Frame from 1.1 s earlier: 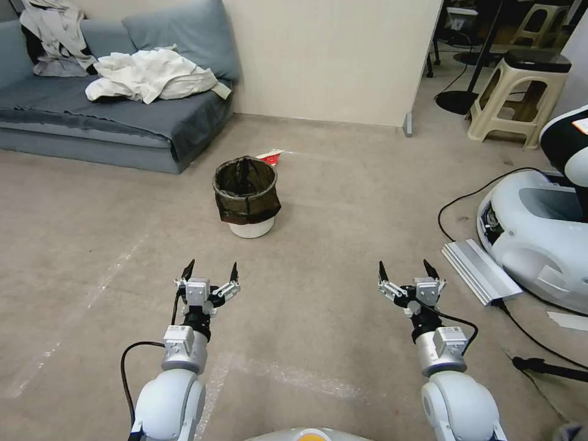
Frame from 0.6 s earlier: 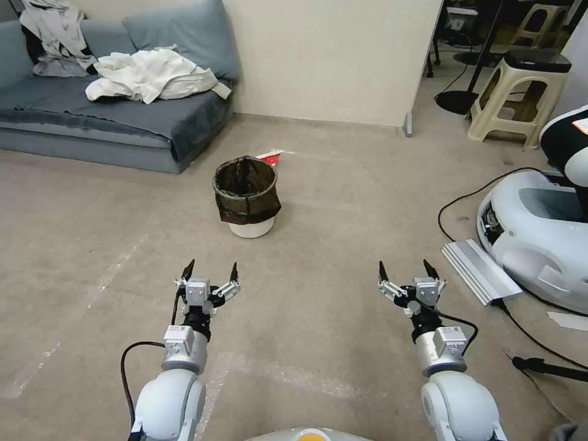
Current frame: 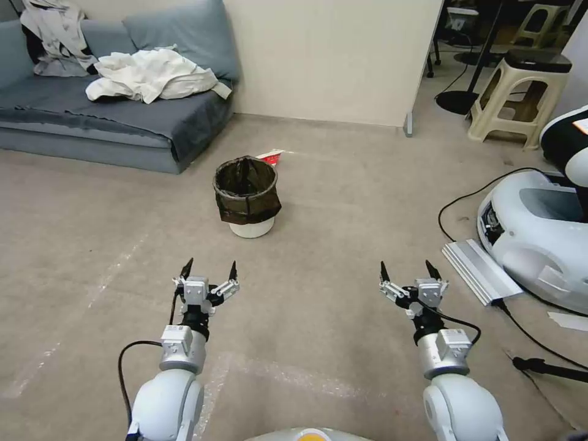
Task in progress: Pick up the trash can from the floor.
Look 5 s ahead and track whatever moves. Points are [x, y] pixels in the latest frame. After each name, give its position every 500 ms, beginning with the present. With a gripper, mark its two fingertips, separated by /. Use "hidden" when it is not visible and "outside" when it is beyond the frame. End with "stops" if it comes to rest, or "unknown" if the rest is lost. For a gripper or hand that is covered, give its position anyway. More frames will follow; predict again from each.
white trash can with black liner: [247, 197] [247, 197] [248, 197] [260, 196] [276, 199] [277, 213] [279, 226] [279, 240] [278, 254] [277, 267] [277, 267]
robot's left gripper: [194, 259]/[237, 261] [159, 233]/[214, 235] [159, 246]/[213, 248] [162, 245]/[216, 249] [162, 244]/[216, 247] [161, 244]/[215, 247] [160, 244]/[214, 247] [159, 245]/[212, 247] [160, 246]/[213, 247] [179, 238]/[224, 240] [208, 231]/[247, 233]
robot's right gripper: [426, 258]/[382, 259] [486, 262]/[427, 254] [479, 263]/[422, 256] [480, 263]/[423, 256] [482, 263]/[424, 255] [480, 263]/[423, 256] [479, 264]/[422, 257] [478, 264]/[420, 257] [476, 265]/[419, 258] [474, 265]/[419, 257] [470, 263]/[418, 255]

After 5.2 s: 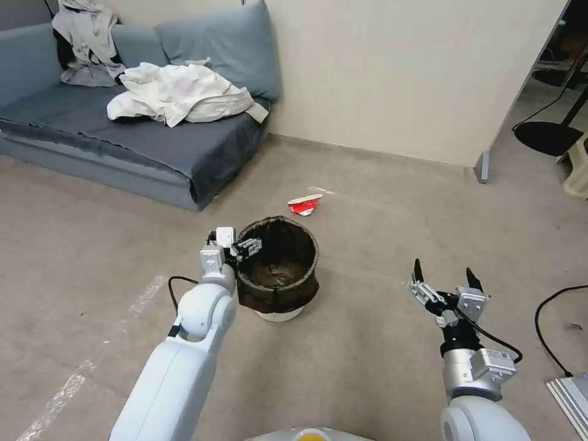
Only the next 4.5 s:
white trash can with black liner: [277, 267] [277, 267] [276, 267] [274, 268] [277, 270] [277, 266] [276, 257] [280, 248] [297, 242] [301, 244]
robot's left gripper: [222, 229]/[259, 229] [221, 237]/[256, 235] [221, 246]/[254, 245] [225, 257]/[254, 257] [233, 258]/[248, 257] [237, 252]/[241, 252] [236, 236]/[239, 236] [237, 227]/[239, 227] [252, 219]/[255, 219] [255, 221]/[257, 221]
robot's right gripper: [467, 263]/[416, 254] [471, 269]/[421, 259] [473, 269]/[422, 258] [475, 269]/[425, 257] [471, 267]/[422, 255] [471, 265]/[422, 254] [477, 264]/[426, 252] [480, 264]/[428, 251] [485, 265]/[432, 252] [488, 266]/[435, 252]

